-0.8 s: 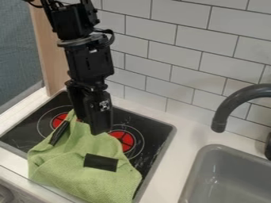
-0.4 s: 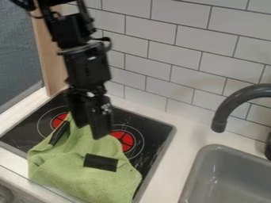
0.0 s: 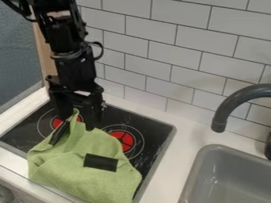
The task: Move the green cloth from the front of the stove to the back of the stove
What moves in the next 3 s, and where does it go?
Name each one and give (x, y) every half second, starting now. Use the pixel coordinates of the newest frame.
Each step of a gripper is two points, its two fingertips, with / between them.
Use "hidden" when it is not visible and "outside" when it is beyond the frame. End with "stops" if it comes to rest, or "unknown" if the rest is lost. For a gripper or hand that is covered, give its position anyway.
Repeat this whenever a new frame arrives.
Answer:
green cloth with black tape: (84, 162) (85, 162) (86, 162) (92, 151) (101, 133) (90, 122) (84, 120)
black robot gripper: (64, 120)/(89, 130) (54, 145)/(83, 152) (58, 150)/(89, 157) (65, 140)/(95, 145) (74, 120)/(103, 124) (64, 112)/(92, 113) (54, 108)/(82, 108)

